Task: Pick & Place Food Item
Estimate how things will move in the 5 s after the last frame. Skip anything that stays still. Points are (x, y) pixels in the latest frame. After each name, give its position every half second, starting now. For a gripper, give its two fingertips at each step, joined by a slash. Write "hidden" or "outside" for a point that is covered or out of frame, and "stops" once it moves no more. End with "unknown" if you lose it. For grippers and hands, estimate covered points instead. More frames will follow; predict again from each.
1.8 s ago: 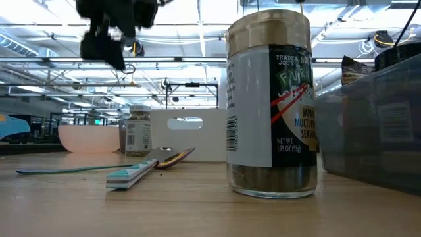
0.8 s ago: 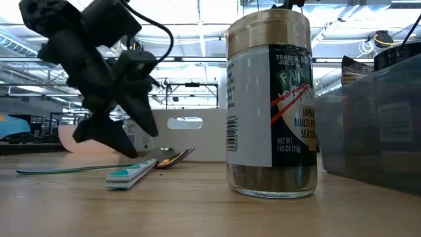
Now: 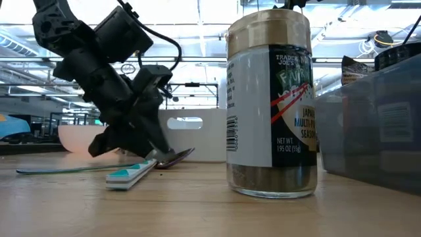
spoon with teal and white handle: (141, 169) (160, 11) hidden (244, 12) (251, 8) (259, 4) (254, 16) (254, 22) (253, 25) (253, 24) (248, 20)
iridescent metal spoon: (111, 166) (132, 168) stops
robot's left gripper: (153, 162)/(162, 152) (170, 26)/(170, 25) outside (215, 11)/(215, 11) (222, 11)/(222, 11) (223, 9)/(223, 9) (217, 19)/(217, 19) (216, 25)/(216, 25) (214, 29)/(214, 29) (216, 27)/(216, 27) (229, 17)/(229, 17)
robot's right gripper: outside/(252, 22) outside/(251, 21) outside/(251, 14) outside/(290, 23) outside/(321, 3) outside/(315, 16) (274, 20)/(273, 37) (252, 39)/(258, 45) (246, 35)/(253, 37) (246, 33)/(252, 36) (237, 15)/(241, 26)

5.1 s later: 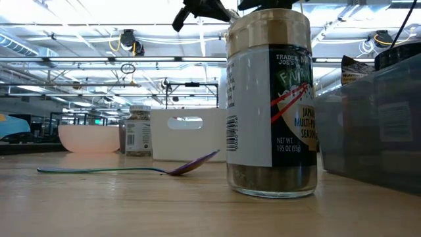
spoon with teal and white handle: (247, 20) (245, 17) (245, 16) (245, 17) (245, 17) (245, 18) hidden hidden hidden hidden (225, 1)
robot's left gripper: (230, 16)/(230, 16) (234, 12)/(234, 12) (231, 19)/(231, 19) (233, 15)/(233, 15) (236, 9)/(236, 9) (235, 11)/(238, 7) (231, 18)/(239, 1) outside outside outside (225, 1)/outside
robot's right gripper: (237, 16)/(241, 26) (237, 15)/(239, 21) (240, 13)/(242, 17) (239, 9)/(241, 16) (240, 10)/(241, 15) (237, 15)/(237, 15) (244, 16)/(244, 16) (251, 14)/(251, 14) outside outside outside

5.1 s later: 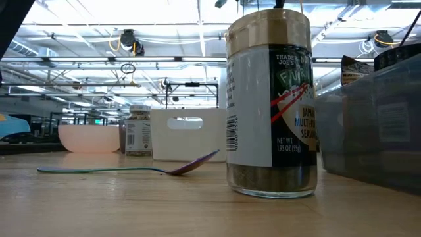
spoon with teal and white handle: (225, 1) (221, 0) (222, 0) (222, 1) (222, 3) (214, 14) (207, 25) (201, 54) (195, 86) (191, 108) (189, 115)
robot's left gripper: (226, 1)/outside outside outside (225, 0)/(227, 0) (228, 0)/outside outside (207, 19)/(209, 18) (215, 68)/(217, 67) (204, 104)/(207, 103) (203, 112)/(205, 111) (197, 120)/(199, 119)

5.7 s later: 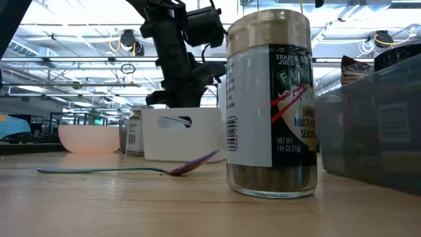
white plastic bin: (184, 135) (188, 135) (192, 134) (196, 134) (195, 134) stops
robot's left gripper: (194, 130)/(197, 129) (200, 136)/(203, 135) (202, 145)/(205, 144) (207, 143)/(218, 137) (206, 142)/(221, 134) (225, 97)/(237, 86) outside outside (166, 20)/outside (182, 1)/outside (174, 16)/outside
robot's right gripper: outside outside outside outside outside outside outside/(282, 6) (275, 13)/(274, 28) outside/(271, 2) outside/(266, 7) outside

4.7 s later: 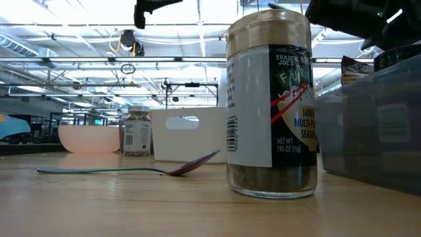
small spice jar with white label: (137, 131) (137, 131) (137, 131) (137, 131) (137, 131) (137, 131) (137, 131) (139, 131) (142, 131) (148, 131) (153, 131)
robot's left gripper: outside (162, 30)/(171, 14) (120, 72)/(132, 66) (110, 93)/(120, 90) (108, 94)/(114, 84) (107, 114)/(110, 106) (121, 117)/(125, 111) (131, 129)/(137, 124) (138, 132)/(146, 125) (143, 127)/(149, 119) (144, 125)/(147, 121)
robot's right gripper: outside/(267, 7) outside (237, 2)/(238, 18) (228, 9)/(232, 28) (228, 16)/(234, 34) (228, 18)/(235, 36) (229, 23)/(236, 40) (230, 28)/(237, 45) (230, 33)/(237, 49) stops

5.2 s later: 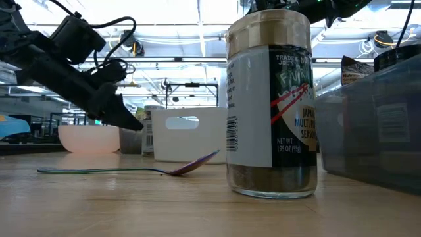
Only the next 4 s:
white plastic bin: (192, 134) (192, 134) (192, 134) (192, 134) (192, 134) (192, 134) (192, 134) (194, 134) (200, 134)
small spice jar with white label: (155, 131) (156, 131) (157, 131) (157, 131) (157, 131) (159, 131) (163, 131) stops
small plant in grey pot: (134, 134) (134, 134) (134, 134) (134, 134) (134, 134) (138, 134) (149, 134) (159, 134) (160, 134)
robot's left gripper: (142, 128)/(144, 126) (142, 125)/(145, 126) (147, 118)/(150, 119) (143, 128)/(147, 127) (145, 128)/(149, 125) (149, 131)/(149, 130) (169, 129)/(169, 127) (169, 138)/(167, 135) (165, 143)/(163, 140)

